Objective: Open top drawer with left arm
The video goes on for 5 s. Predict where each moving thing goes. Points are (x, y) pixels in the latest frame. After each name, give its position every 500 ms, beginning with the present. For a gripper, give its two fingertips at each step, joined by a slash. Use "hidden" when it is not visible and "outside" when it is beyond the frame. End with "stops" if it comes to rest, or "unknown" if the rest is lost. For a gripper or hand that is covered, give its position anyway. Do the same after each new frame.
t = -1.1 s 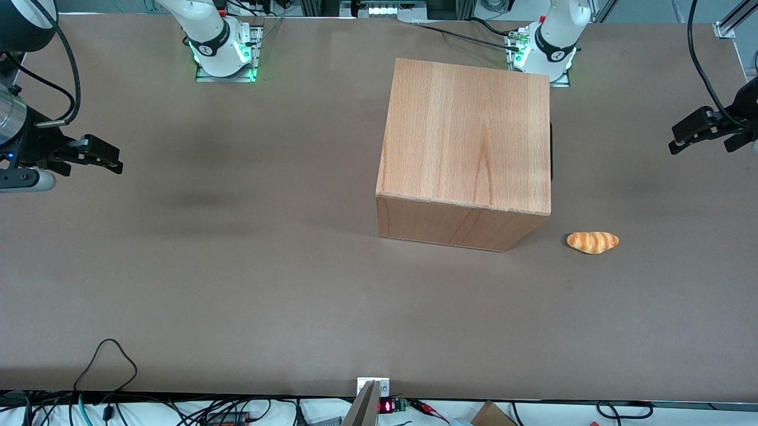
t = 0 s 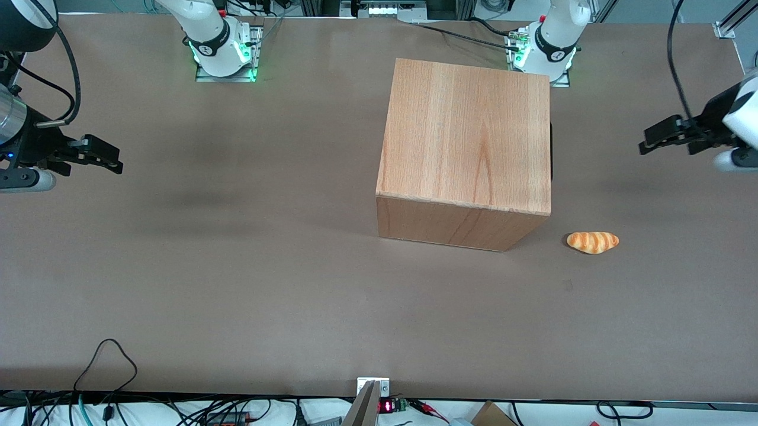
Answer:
wooden top drawer with black handle: (490, 156) (490, 156) (490, 156) (490, 156) (490, 156) (490, 156) (490, 156) (497, 157) (512, 158) (526, 160) (548, 161)
gripper: (642, 150)/(686, 150) (589, 160)/(627, 162) (564, 167)/(599, 169) (558, 169)/(592, 171) (551, 167)/(586, 171) (550, 168)/(584, 172) (547, 170)/(581, 174) (549, 172)/(582, 176) (565, 175)/(599, 178) (585, 178)/(618, 179) (608, 181)/(640, 180)

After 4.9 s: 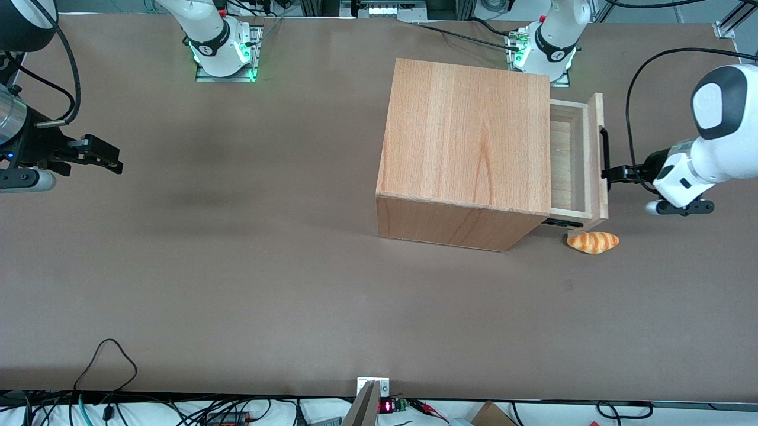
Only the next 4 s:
wooden top drawer with black handle: (542, 161) (560, 162) (576, 164) (581, 165) (586, 165) stops
gripper: (601, 180)/(634, 180) (619, 184)/(651, 182) (635, 187)/(666, 184) (644, 189)/(676, 185) (649, 190)/(678, 185) (669, 191)/(698, 186) (692, 188)/(726, 188) (688, 182)/(732, 185) (683, 166)/(735, 170)

